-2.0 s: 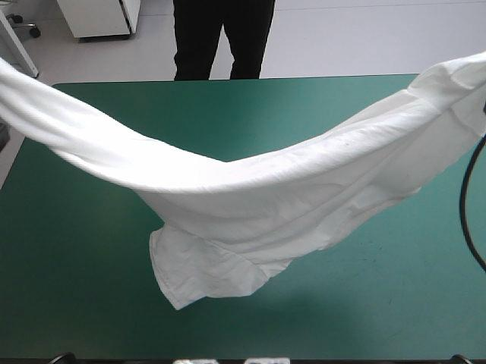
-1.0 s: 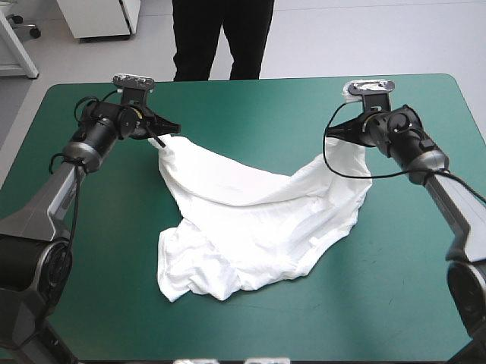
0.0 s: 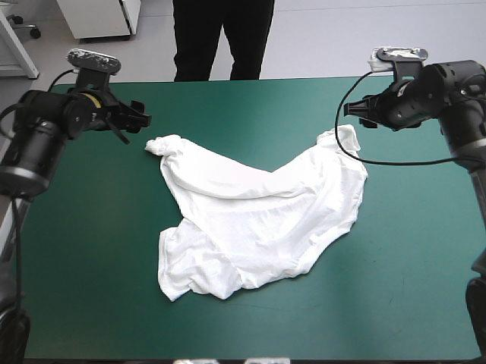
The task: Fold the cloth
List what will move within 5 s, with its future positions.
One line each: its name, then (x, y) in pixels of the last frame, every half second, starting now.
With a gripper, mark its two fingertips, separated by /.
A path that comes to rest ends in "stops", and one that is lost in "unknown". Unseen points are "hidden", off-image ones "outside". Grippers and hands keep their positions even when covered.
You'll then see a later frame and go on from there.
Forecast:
white T-shirt: (254, 219) (254, 219) (254, 219) (254, 219) (254, 219) (254, 219) (254, 219) (254, 219) (257, 214) (271, 189) (277, 149)
left gripper: (106, 116)/(141, 119) (118, 184)/(151, 190) (150, 252)/(178, 250) (165, 293)/(186, 287) (169, 298)/(184, 292) (172, 296)/(183, 292) (176, 295)/(182, 293) (177, 294)/(181, 293) (174, 279)/(179, 277) (159, 193)/(163, 193) (126, 89)/(131, 90)
right gripper: (355, 116)/(383, 118) (390, 169)/(421, 171) (390, 171)/(421, 174) (390, 171)/(421, 174) (387, 173)/(418, 175) (375, 182)/(402, 183) (363, 190)/(387, 191) (356, 196)/(374, 197) (356, 191)/(366, 191) (370, 148)/(377, 148) (395, 82)/(400, 81)

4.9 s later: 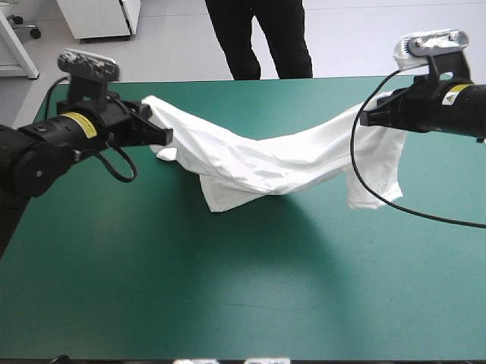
white T-shirt: (278, 156) (268, 113) (251, 116) (277, 171) (268, 198) (270, 211) stops
left gripper: (140, 105)/(144, 107) (56, 0)/(62, 0) outside (60, 33)/(65, 36) (138, 72)/(143, 73) (169, 104)/(175, 105) (169, 117)/(185, 117) (141, 105)/(166, 107) (113, 137)/(148, 144) (126, 230)/(156, 235) (149, 267)/(171, 267)
right gripper: (387, 98)/(391, 96) (443, 0)/(449, 0) outside (435, 16)/(441, 14) (366, 85)/(371, 84) (341, 119)/(347, 119) (332, 127)/(351, 129) (338, 120)/(363, 121) (365, 152)/(395, 153) (390, 237)/(421, 240) (391, 241)/(423, 244)

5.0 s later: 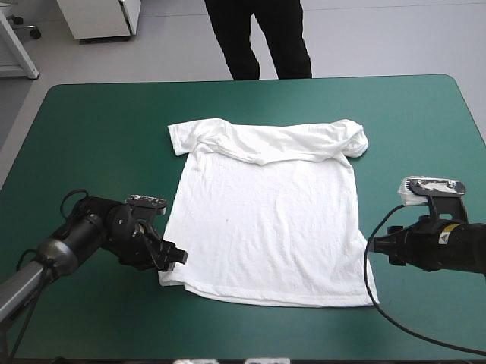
white T-shirt: (270, 214) (270, 214) (270, 214) (270, 214) (270, 214) (266, 187) (260, 123) (254, 97) (237, 112) (252, 88) (251, 51)
left gripper: (148, 266)/(172, 267) (158, 274)/(169, 272) (163, 274)/(167, 273) (163, 274)/(168, 273) (163, 274)/(168, 273) (165, 224)/(170, 225) (131, 79)/(135, 82) (67, 0)/(73, 0) outside outside (128, 0)/(133, 0)
right gripper: (391, 241)/(423, 244) (390, 240)/(422, 243) (356, 262)/(383, 263) (351, 288)/(374, 290) (357, 292)/(362, 293) (350, 223)/(354, 223) (381, 83)/(386, 82) (428, 0)/(434, 0) outside outside (369, 0)/(374, 0)

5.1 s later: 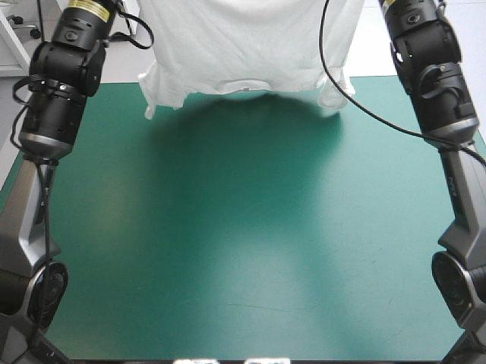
white T-shirt: (249, 41) (258, 106) (256, 153) (255, 187) (256, 200) (257, 206) stops
left gripper: (128, 0)/(133, 0) (159, 112)/(164, 113) (159, 215)/(163, 216) (155, 285)/(163, 285) (146, 300)/(163, 299) (129, 269)/(155, 269) (131, 205)/(157, 203) (146, 177)/(170, 176) (160, 189)/(176, 188) (166, 192)/(175, 191) (168, 192)/(176, 191)
right gripper: (369, 0)/(374, 0) (345, 107)/(349, 107) (348, 212)/(353, 212) (350, 281)/(359, 281) (349, 291)/(368, 292) (354, 247)/(382, 248) (362, 192)/(390, 193) (364, 165)/(389, 169) (363, 165)/(389, 168) (360, 166)/(385, 170) (349, 172)/(373, 175)

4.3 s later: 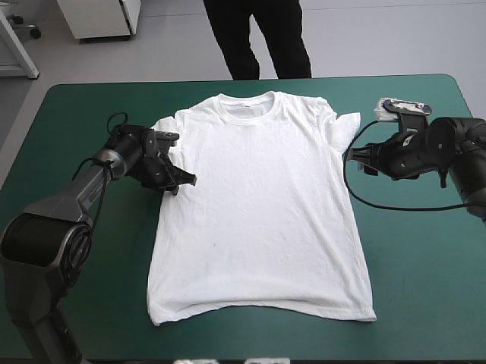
white T-shirt: (257, 206) (257, 206) (257, 206) (257, 206) (257, 206) (258, 195) (261, 152) (253, 117) (242, 88) (245, 91) (243, 142)
left gripper: (165, 192)/(175, 191) (168, 192)/(176, 191) (170, 192)/(176, 191) (172, 192)/(176, 191) (173, 191)/(177, 190) (159, 147)/(164, 147) (138, 96)/(143, 98) (123, 54)/(128, 55) (127, 23)/(133, 25) (143, 53)/(147, 55) (133, 143)/(137, 144)
right gripper: (363, 165)/(389, 168) (352, 171)/(377, 173) (341, 177)/(364, 178) (337, 181)/(354, 182) (340, 183)/(346, 184) (357, 150)/(362, 150) (372, 90)/(377, 90) (376, 64)/(381, 63) (358, 37)/(363, 37) (345, 74)/(349, 74) (348, 154)/(353, 154)

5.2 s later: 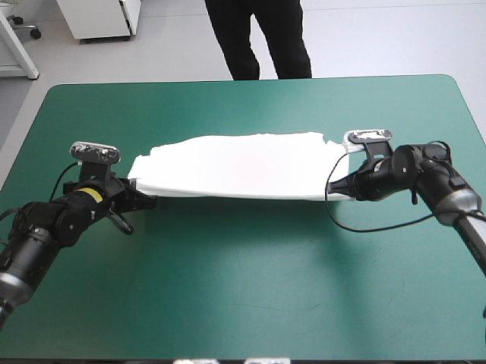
white T-shirt: (242, 167) (241, 199) (240, 219) (240, 222) (240, 225) (240, 226) (239, 226) (241, 226) (243, 226) stops
left gripper: (128, 184)/(132, 186) (126, 235)/(131, 236) (123, 257)/(131, 257) (120, 236)/(135, 235) (117, 215)/(138, 213) (117, 212)/(135, 209) (124, 208)/(129, 207) (132, 202)/(137, 201) (164, 197)/(168, 196) (190, 211)/(198, 211) (183, 200)/(205, 204)
right gripper: (350, 190)/(355, 190) (351, 232)/(356, 232) (354, 248)/(363, 248) (360, 223)/(378, 224) (367, 198)/(393, 200) (371, 192)/(400, 193) (374, 194)/(403, 195) stops

